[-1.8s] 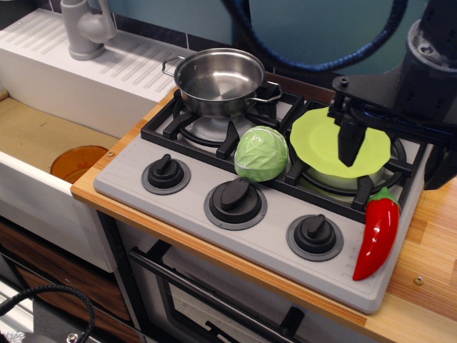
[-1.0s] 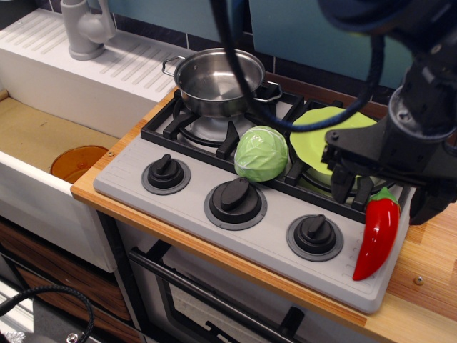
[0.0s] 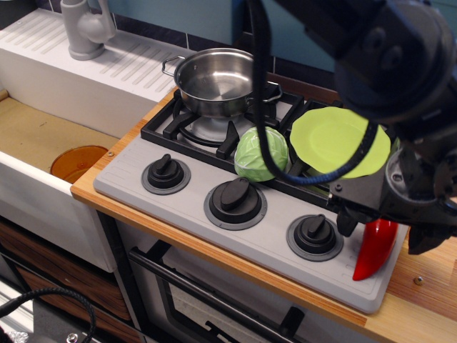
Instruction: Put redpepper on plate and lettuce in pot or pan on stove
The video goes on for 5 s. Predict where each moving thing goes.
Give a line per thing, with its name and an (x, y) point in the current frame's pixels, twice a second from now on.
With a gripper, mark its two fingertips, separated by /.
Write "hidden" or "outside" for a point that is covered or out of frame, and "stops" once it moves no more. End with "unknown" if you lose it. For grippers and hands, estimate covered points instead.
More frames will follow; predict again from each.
red chili pepper: (378, 232) (381, 236) (392, 259) (386, 196) (381, 134) (368, 112) (364, 138) (359, 155) stops
black robot gripper: (346, 235)/(413, 253) (355, 242)/(410, 256) (370, 261)/(411, 271) (364, 202)/(405, 214) (358, 143)/(399, 157) (345, 120)/(390, 136) (345, 132)/(395, 145) (346, 139)/(409, 155) (340, 124)/(408, 145) (336, 116)/(406, 139) (306, 96)/(370, 120)

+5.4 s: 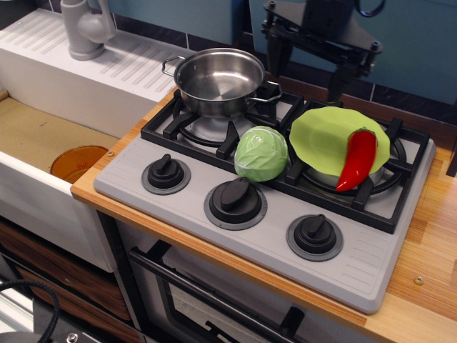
green lettuce head: (261, 154) (261, 154) (261, 154) (261, 153) (257, 152) (256, 152) (250, 139) (240, 100) (230, 61) (223, 34) (226, 56)
lime green plate: (339, 141) (339, 141) (339, 141) (341, 141) (348, 139) stops
black robot gripper: (276, 76)/(333, 101) (251, 98)/(308, 123) (227, 119)/(283, 144) (227, 133)/(283, 154) (229, 146)/(286, 166) (228, 148)/(285, 167) (222, 135)/(278, 153) (214, 95)/(267, 113) (206, 55)/(255, 73) (201, 28)/(247, 45) (204, 48)/(251, 68)

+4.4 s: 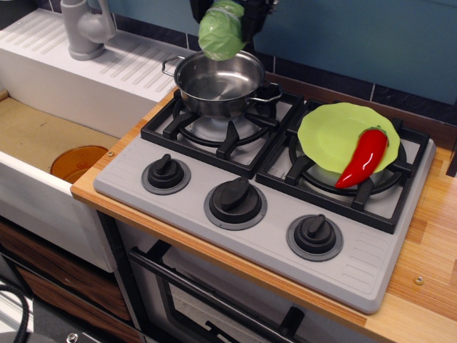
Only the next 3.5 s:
green lettuce head: (222, 30) (226, 51) (231, 64) (240, 65) (242, 68) (235, 75) (228, 83) (228, 83)
black robot gripper: (200, 24)/(246, 41) (203, 44)/(250, 63) (208, 57)/(256, 77) (217, 59)/(265, 77) (221, 58)/(271, 75) (219, 53)/(273, 70) (217, 48)/(274, 64) (224, 76)/(285, 95)

